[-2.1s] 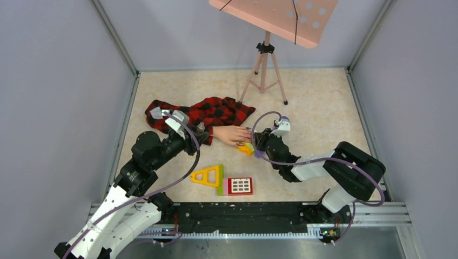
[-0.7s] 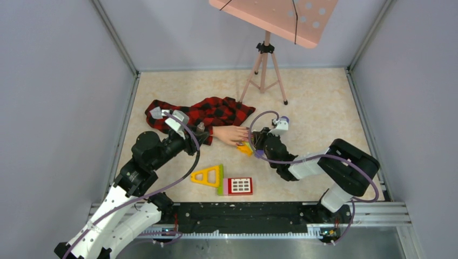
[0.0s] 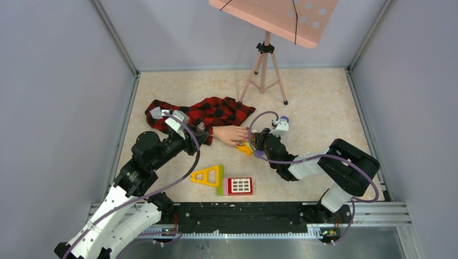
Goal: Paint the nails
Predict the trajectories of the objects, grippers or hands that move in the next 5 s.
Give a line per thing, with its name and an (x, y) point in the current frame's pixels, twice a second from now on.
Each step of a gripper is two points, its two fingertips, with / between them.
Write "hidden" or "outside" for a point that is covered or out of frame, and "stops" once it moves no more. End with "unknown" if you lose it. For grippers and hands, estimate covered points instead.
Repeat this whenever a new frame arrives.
robot's right gripper: (257, 133)/(260, 133) (258, 133)/(261, 133) (258, 132)/(262, 132) (259, 132)/(262, 132) (257, 131)/(260, 132) (255, 131)/(258, 132) (255, 132)/(259, 132) (257, 134)/(261, 134) (258, 135)/(262, 135) (259, 134)/(262, 134) (265, 127)/(269, 128)

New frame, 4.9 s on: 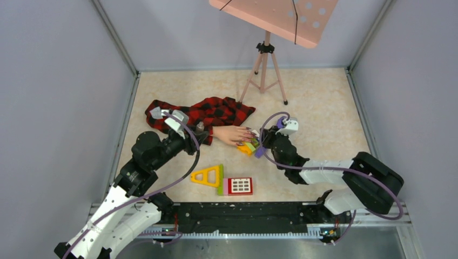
glass nail polish bottle: (200, 127) (204, 124) (224, 123) (243, 144) (250, 156) stops
white polish cap with brush: (255, 133) (276, 127) (278, 124) (272, 130) (270, 137) (267, 139) (265, 140) (265, 140) (264, 140) (262, 140) (261, 142)
robot's left gripper: (204, 128)/(208, 132) (203, 127)/(208, 130) (225, 118)/(229, 122) (251, 158)/(251, 162) (253, 162)/(253, 166) (256, 160)/(255, 165) stops
robot's right gripper: (263, 129)/(266, 129) (279, 123)/(282, 123) (282, 119)/(286, 119) (266, 131)/(268, 129) (265, 137)/(266, 134) (261, 140)/(261, 137) (260, 140)/(261, 137) (259, 140)/(260, 137) (259, 140)/(260, 137) (257, 141)/(257, 138) (255, 142)/(255, 139)

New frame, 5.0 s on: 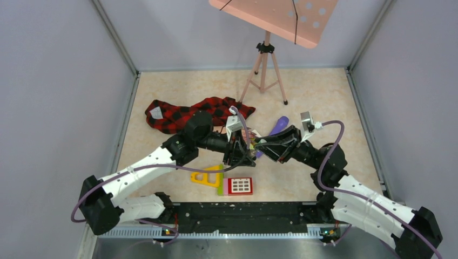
glass nail polish bottle: (252, 154) (252, 153) (247, 152) (244, 152) (239, 151) (232, 147) (227, 144) (230, 140) (236, 144) (240, 156) (239, 160)
white polish cap with brush: (260, 142) (259, 142) (252, 142) (249, 142) (244, 141) (236, 136) hidden (234, 129) (240, 136) (245, 149) (245, 153)
robot's left gripper: (256, 159)/(256, 164) (256, 158)/(256, 163) (252, 157)/(252, 162) (249, 155)/(250, 160) (244, 154)/(246, 159) (235, 146)/(238, 151) (225, 144)/(229, 147) (231, 138)/(235, 142) (240, 143)/(243, 148) (247, 160)/(246, 166) (247, 164)/(246, 169)
robot's right gripper: (255, 142)/(255, 139) (253, 143)/(253, 140) (245, 144)/(246, 141) (241, 143)/(242, 140) (236, 143)/(238, 140) (229, 136)/(232, 134) (222, 133)/(225, 133) (229, 132)/(241, 130) (247, 133)/(262, 124) (250, 160)/(249, 133) (245, 162)/(241, 145)

